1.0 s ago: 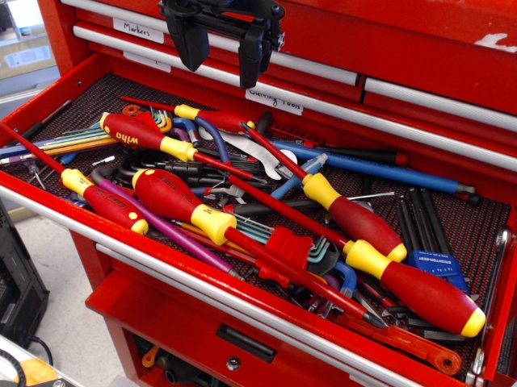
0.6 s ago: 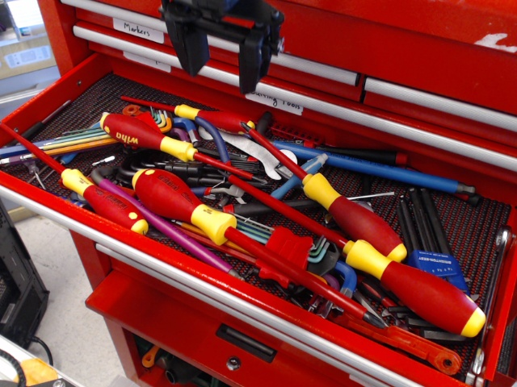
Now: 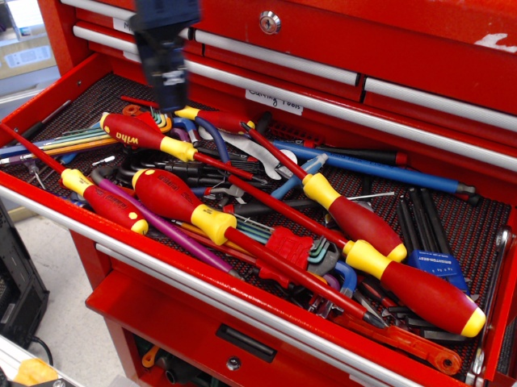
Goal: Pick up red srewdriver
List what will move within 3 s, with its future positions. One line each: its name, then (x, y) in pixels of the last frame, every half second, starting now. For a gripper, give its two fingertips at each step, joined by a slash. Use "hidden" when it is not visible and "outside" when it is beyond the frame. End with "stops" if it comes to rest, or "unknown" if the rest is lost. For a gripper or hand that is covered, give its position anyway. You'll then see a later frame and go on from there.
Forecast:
red and yellow Wiha screwdriver: (160, 143) (160, 143) (160, 143) (161, 142) (168, 141) (168, 130) (150, 84)
red drawer filled with tools: (258, 210) (258, 210) (258, 210) (260, 207) (268, 196) (265, 201) (264, 202)
black robot gripper: (168, 87)/(171, 112) (167, 102)/(148, 135) (169, 126)/(151, 160) (167, 137)/(151, 167) (166, 136)/(157, 158) (166, 127)/(158, 149) (152, 83)/(144, 105)

